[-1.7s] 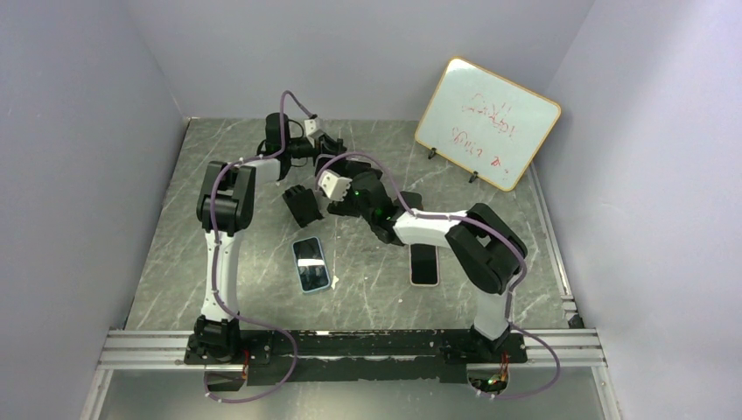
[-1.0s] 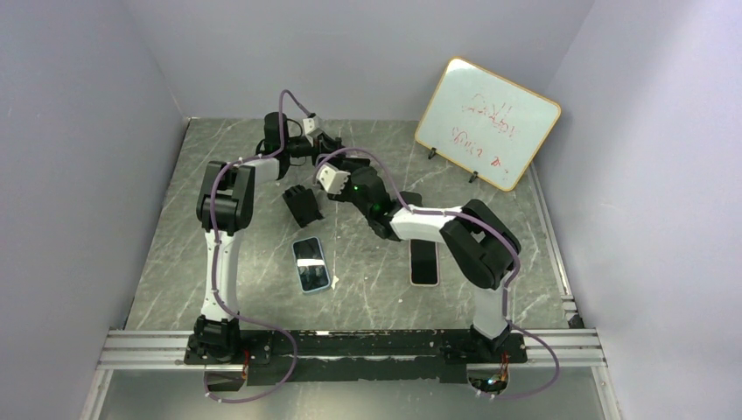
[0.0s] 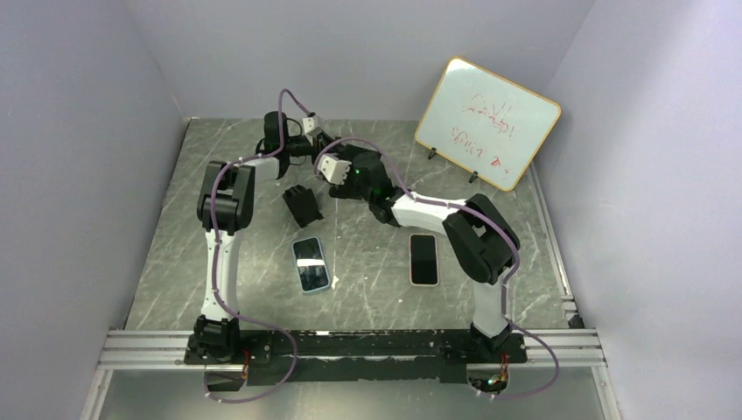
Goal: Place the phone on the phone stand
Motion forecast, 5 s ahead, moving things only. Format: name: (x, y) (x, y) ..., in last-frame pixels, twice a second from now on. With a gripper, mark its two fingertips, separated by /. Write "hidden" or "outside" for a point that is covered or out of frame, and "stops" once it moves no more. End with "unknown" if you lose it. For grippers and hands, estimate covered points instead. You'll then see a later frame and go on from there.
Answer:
robot's left gripper: (346, 151)/(347, 154) (346, 151)/(346, 154) (346, 150)/(346, 154) (343, 148)/(345, 152) (342, 147)/(344, 151) (341, 145)/(343, 148) (339, 147)/(341, 152) (312, 147)/(321, 161) (301, 154)/(310, 168) (302, 160)/(310, 173) (302, 163)/(310, 175)
robot's right gripper: (349, 179)/(360, 150) (346, 178)/(356, 149) (345, 176)/(357, 152) (337, 178)/(358, 159) (327, 176)/(353, 170) (321, 172)/(349, 170) (368, 152)/(401, 149) (400, 220)/(434, 220) (417, 251)/(450, 254) (407, 247)/(439, 250) (413, 249)/(437, 251)

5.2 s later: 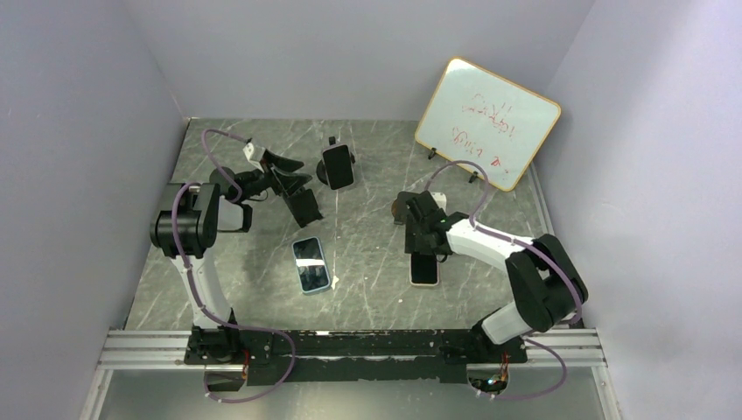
phone in pink case: (424, 259) (420, 239) (411, 214) (410, 203) (409, 197) (408, 197) (408, 197) (408, 197) (407, 197) (405, 195) (401, 187)
robot's right gripper: (412, 249)/(436, 250) (410, 223)/(435, 227) (402, 199)/(428, 202) (399, 179)/(425, 181) (401, 180)/(426, 182) (401, 184)/(426, 187) (400, 184)/(425, 188) (401, 186)/(425, 189) (396, 192)/(427, 196) (394, 206)/(424, 209) (393, 205)/(418, 207)

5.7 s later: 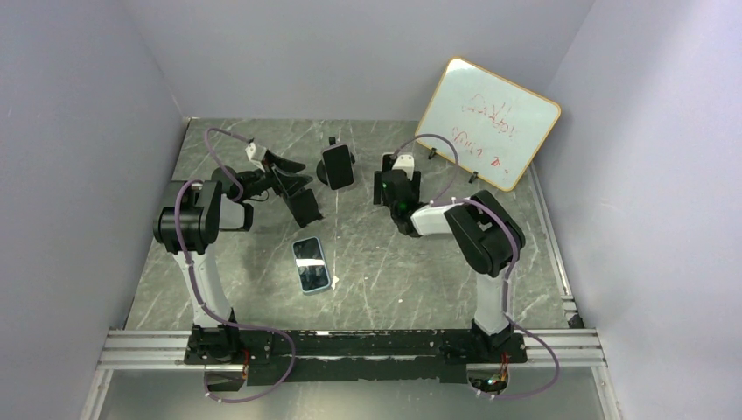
black phone: (339, 166) (339, 166) (341, 167) (344, 168) (345, 167) (345, 165) (345, 165) (345, 165) (344, 165) (344, 165) (325, 159)
phone in pink case: (395, 178) (384, 164) stops
robot's left gripper: (304, 166)/(311, 177) (287, 142)/(302, 156) (295, 134)/(309, 150) (310, 137)/(321, 158) (329, 155)/(336, 176) (327, 164)/(332, 175) (314, 161)/(324, 170) (320, 152)/(329, 159) (320, 145)/(329, 150) (330, 144)/(331, 144) (326, 141)/(327, 143)
robot's right gripper: (380, 189)/(404, 189) (370, 176)/(394, 175) (364, 173)/(392, 171) (379, 147)/(408, 149) (390, 144)/(419, 148) stops

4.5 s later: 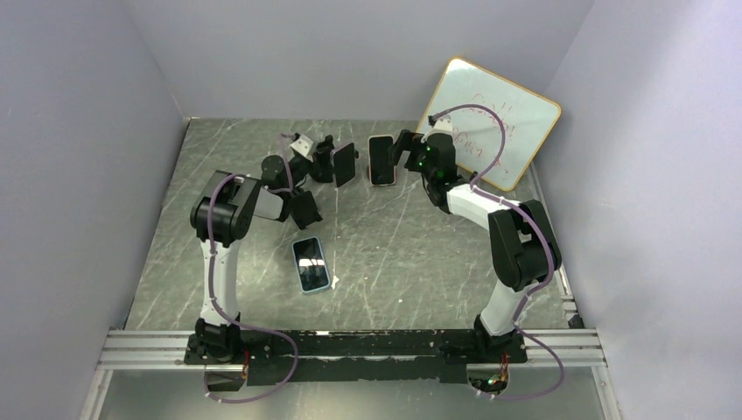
black phone: (344, 165) (325, 159) (330, 166) (336, 166) stops
robot's left gripper: (330, 144)/(331, 144) (326, 141)/(327, 143) (336, 148)/(337, 149) (339, 149)/(340, 150) (338, 155)/(343, 161) (303, 166)/(312, 172) (275, 175)/(285, 181) (292, 173)/(304, 185) (297, 178)/(305, 188) (305, 183)/(309, 190) (308, 189)/(311, 194)

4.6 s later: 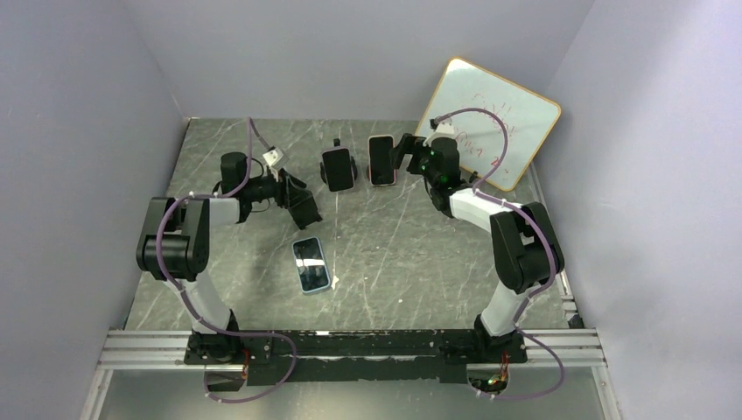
black folding phone stand: (303, 208) (301, 207) (303, 197) (291, 186) (287, 180) stops
robot's left gripper: (306, 186)/(312, 194) (311, 191)/(311, 192) (312, 184)/(312, 184) (299, 172)/(299, 173) (295, 166)/(295, 167) (287, 162)/(291, 178) (233, 145)/(248, 155) (194, 132)/(226, 136) (206, 166)/(234, 159) stops
robot's right gripper: (392, 151)/(419, 153) (392, 152)/(420, 155) (392, 152)/(420, 155) (393, 152)/(421, 155) (392, 149)/(420, 151) (384, 153)/(414, 152) (355, 169)/(387, 161) (310, 222)/(340, 205) (302, 249)/(331, 235) (303, 256)/(332, 244) (298, 261)/(327, 248)

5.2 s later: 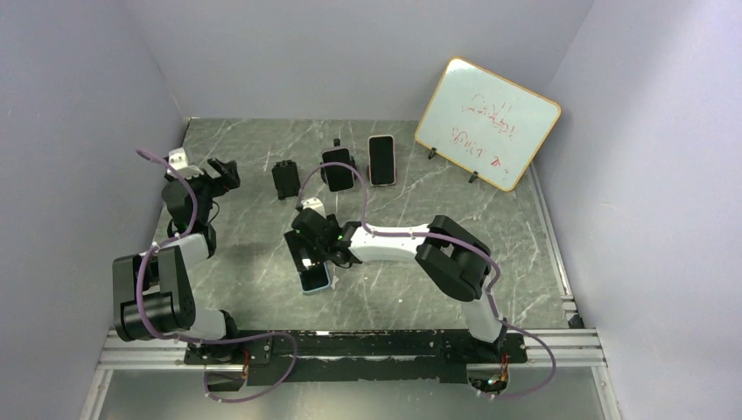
phone in light blue case: (311, 265) (311, 265) (311, 265) (311, 265) (311, 265) (311, 265) (311, 265) (315, 254) stops
robot's left gripper: (204, 169)/(232, 161) (214, 172)/(242, 164) (238, 188)/(265, 182) (237, 191)/(264, 184) (240, 194)/(266, 187) (242, 195)/(268, 188) (244, 195)/(269, 188) (264, 213)/(284, 209) (276, 229)/(295, 226) (287, 234)/(303, 230) (300, 233)/(309, 230)

